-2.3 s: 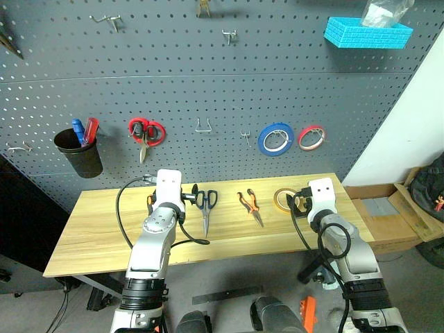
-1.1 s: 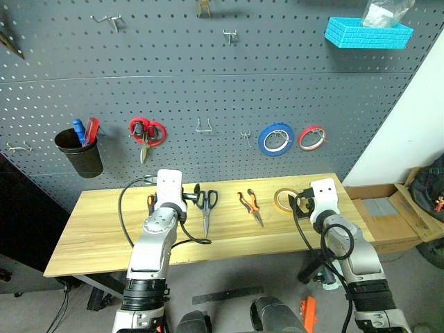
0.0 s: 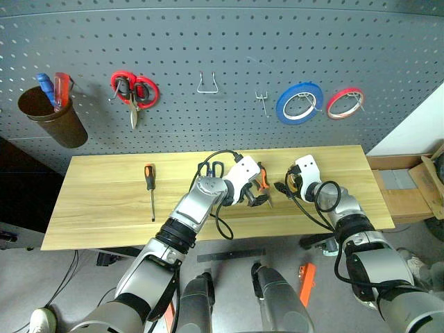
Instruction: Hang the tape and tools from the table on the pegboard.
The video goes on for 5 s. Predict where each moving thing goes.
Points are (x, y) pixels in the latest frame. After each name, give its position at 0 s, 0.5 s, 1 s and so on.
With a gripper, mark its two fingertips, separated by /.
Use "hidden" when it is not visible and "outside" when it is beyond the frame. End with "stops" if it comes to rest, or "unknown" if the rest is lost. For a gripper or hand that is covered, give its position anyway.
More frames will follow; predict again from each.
yellow tape roll: (300, 178) (298, 176) (294, 173) (286, 156) (265, 138) (253, 139) (255, 141) (260, 130) (260, 120) (257, 115) (255, 113)
orange-handled pliers: (262, 183) (260, 181) (260, 181) (257, 188) (255, 196) (255, 200) (255, 200) (257, 194) (258, 187) (259, 184) (259, 183)
blue-handled scissors: (211, 183) (209, 182) (208, 182) (208, 190) (209, 198) (210, 201) (209, 202) (210, 195) (211, 188) (210, 185) (209, 183)
orange and black screwdriver: (151, 189) (148, 189) (148, 189) (150, 197) (153, 205) (155, 208) (154, 209) (154, 201) (152, 194) (151, 191) (150, 189)
left gripper: (247, 184)/(268, 196) (245, 184)/(266, 196) (243, 176)/(266, 187) (223, 155)/(249, 167) (208, 140)/(235, 150) (208, 137)/(235, 147) (209, 156)/(236, 166) (203, 179)/(230, 187) (201, 185)/(229, 191) (200, 188)/(228, 193) (199, 189)/(228, 194)
right gripper: (274, 184)/(295, 173) (282, 183)/(294, 177) (283, 182)/(290, 179) (270, 171)/(277, 166) (247, 155)/(254, 149) (241, 151)/(251, 143) (246, 176)/(264, 165) (244, 190)/(264, 180) (247, 185)/(263, 180) (251, 187)/(264, 183) (255, 186)/(265, 183)

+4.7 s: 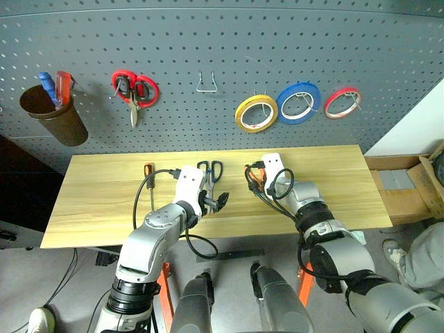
yellow tape roll: (256, 113) (255, 113) (267, 112) (266, 111) (271, 111) (277, 110) (273, 111) (269, 110) (268, 107) (263, 106) (256, 106)
orange-handled pliers: (259, 183) (259, 182) (264, 167) (246, 126) (236, 92) (225, 58) (223, 75) (213, 74) (205, 71) (198, 70) (194, 71)
blue-handled scissors: (210, 183) (209, 183) (213, 182) (214, 181) (216, 180) (219, 178) (218, 179) (216, 180) (213, 178) (210, 178) (207, 178)
orange and black screwdriver: (151, 189) (149, 189) hidden hidden hidden (160, 180) (160, 180) hidden (153, 180) (149, 183) (147, 184)
left gripper: (199, 189)/(228, 194) (199, 189)/(228, 194) (176, 173)/(209, 170) (174, 143)/(209, 137) (179, 124)/(214, 118) (184, 105)/(218, 99) (181, 103)/(216, 96) (180, 132)/(212, 126) (189, 196)/(223, 196) (194, 184)/(226, 187) (196, 183)/(220, 185)
right gripper: (253, 187)/(265, 184) (257, 185)/(264, 182) (259, 174)/(266, 171) (240, 135)/(253, 129) (229, 103)/(242, 99) (219, 71)/(230, 69) (216, 85)/(232, 80) (228, 139)/(264, 132) (246, 208)/(256, 175) (248, 214)/(254, 179) (249, 213)/(255, 179)

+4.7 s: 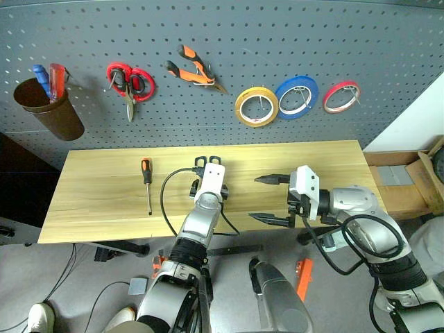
yellow tape roll: (257, 106) (256, 106) (255, 106) (259, 106) (266, 107) (267, 107) (267, 108) (267, 108) (270, 108) stops
orange-handled pliers: (194, 71) (193, 70) (193, 70) (196, 70) (204, 70) (209, 70) (210, 70) stops
blue-handled scissors: (208, 178) (207, 178) (205, 178) (180, 177) (152, 138) (144, 117) (139, 114) (132, 113) (134, 115) (140, 108) (146, 101)
orange and black screwdriver: (148, 184) (147, 184) (145, 184) (148, 184) hidden hidden hidden hidden (156, 180) stops
left gripper: (194, 182)/(225, 185) (197, 183)/(217, 186) (200, 185)/(209, 186) (176, 186)/(180, 186) (144, 154)/(154, 156) (135, 137)/(147, 140) (129, 135)/(142, 138) (123, 134)/(136, 137) (122, 136)/(137, 139) (119, 128)/(144, 135) (116, 120)/(151, 131)
right gripper: (248, 214)/(254, 180) (250, 212)/(255, 179) (251, 210)/(257, 179) (247, 194)/(259, 163) (235, 162)/(258, 131) (231, 148)/(256, 118) stops

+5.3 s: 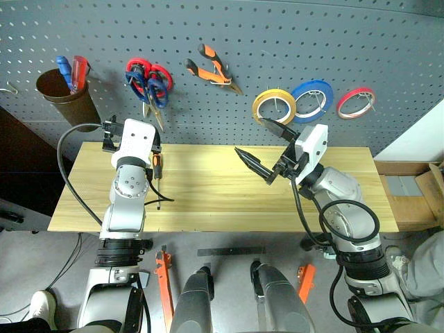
yellow tape roll: (274, 108) (270, 108) (268, 108) (266, 106) (266, 102) (266, 99) (266, 100) (267, 102) (278, 107) stops
orange-handled pliers: (213, 71) (212, 71) (211, 71) (209, 68) (204, 64) (201, 60) (199, 61) (205, 63) (219, 66) (218, 65) (216, 64)
blue-handled scissors: (149, 96) (144, 97) (144, 98) (142, 92) (138, 93) (130, 91) (127, 90) (136, 90) (152, 89) (149, 89) (146, 88)
orange and black screwdriver: (157, 179) (157, 179) (157, 180) (155, 179) (151, 177) (148, 176) (144, 172) (118, 129) (66, 47) (64, 54) (63, 61)
left gripper: (114, 116)/(155, 128) (119, 148)/(158, 155) (123, 188)/(162, 188) (127, 178)/(164, 176) (130, 175)/(161, 175) (142, 173)/(151, 173) (140, 168)/(147, 168) (115, 128)/(122, 128) (62, 49)/(71, 49) (61, 57)/(70, 56) (60, 65)/(69, 64)
right gripper: (234, 148)/(259, 119) (219, 170)/(238, 139) (199, 198)/(212, 164) (187, 198)/(199, 162) (190, 201)/(201, 166) (191, 199)/(204, 164) (192, 183)/(209, 150) (176, 141)/(205, 113) (169, 108)/(203, 86) (173, 109)/(206, 87) (177, 111)/(210, 88)

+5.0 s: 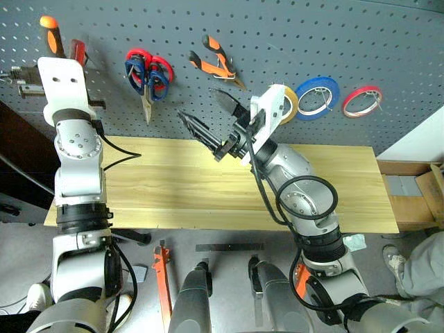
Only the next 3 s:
blue-handled scissors: (146, 88) (150, 88) stops
orange and black screwdriver: (63, 61) hidden hidden hidden hidden hidden (80, 75)
left gripper: (60, 65)/(69, 64) (40, 67)/(66, 66) (21, 66)/(68, 64) (24, 49)/(74, 46) (25, 50)/(76, 47) (27, 56)/(81, 53) (29, 66)/(93, 58)
right gripper: (177, 111)/(210, 88) (171, 123)/(204, 98) (168, 127)/(201, 101) (171, 128)/(203, 102) (174, 129)/(205, 104) stops

